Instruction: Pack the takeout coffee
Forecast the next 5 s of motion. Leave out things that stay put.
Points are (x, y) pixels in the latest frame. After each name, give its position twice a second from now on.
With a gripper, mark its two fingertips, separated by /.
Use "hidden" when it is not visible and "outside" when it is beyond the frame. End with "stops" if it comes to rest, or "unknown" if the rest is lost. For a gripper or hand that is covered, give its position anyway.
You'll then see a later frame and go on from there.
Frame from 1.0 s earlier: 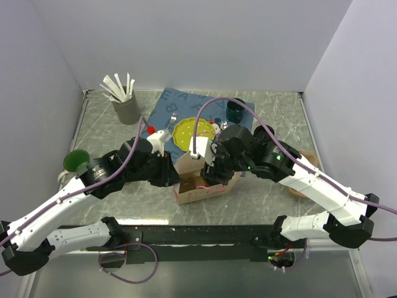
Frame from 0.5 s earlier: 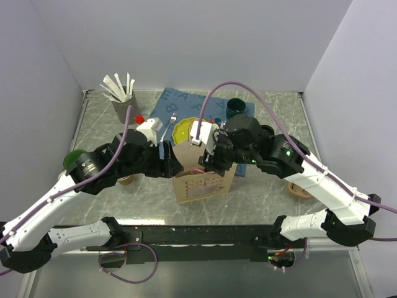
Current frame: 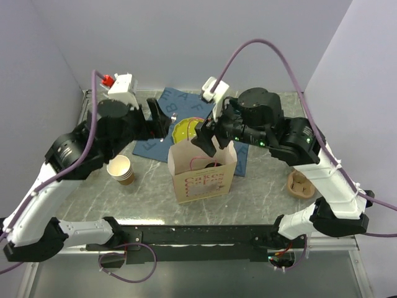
white wrapped straw: hidden hidden (130, 97) (130, 97) (130, 97) (130, 97) (130, 96) (126, 90) (126, 86) (132, 88) (145, 106)
robot's left gripper: (144, 120)/(170, 119) (119, 92)/(143, 84) (111, 71)/(126, 64) (122, 75)/(133, 70) (123, 74)/(130, 71) (124, 73)/(129, 71) (127, 72)/(127, 72) (122, 67)/(122, 67) (97, 33)/(97, 33) (104, 49)/(104, 49) (131, 84)/(131, 84)
robot's right gripper: (192, 140)/(206, 121) (220, 174)/(236, 157) (233, 172)/(250, 155) (221, 166)/(240, 148) (218, 162)/(236, 142) (219, 161)/(238, 141) (220, 160)/(239, 141) (223, 160)/(242, 140) (230, 160)/(249, 141) (241, 155)/(262, 142) (253, 162)/(273, 152)

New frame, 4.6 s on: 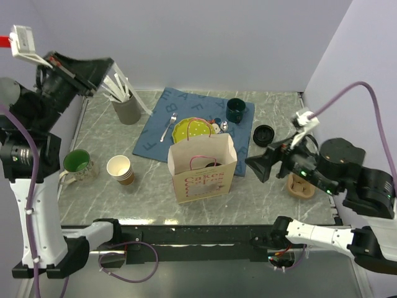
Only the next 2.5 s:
white wrapped straw: (133, 89) (149, 111) (165, 133) (179, 155) (195, 164) (206, 163)
robot's left gripper: (111, 59)/(111, 59) (133, 87)/(133, 87) (165, 107)/(165, 107) (179, 136)/(179, 136) (162, 121)/(176, 121) (144, 134)/(159, 137)
robot's right gripper: (244, 157)/(266, 145) (253, 162)/(273, 152) (246, 162)/(267, 150) (251, 164)/(272, 151) (256, 167)/(278, 156) (258, 167)/(279, 163)

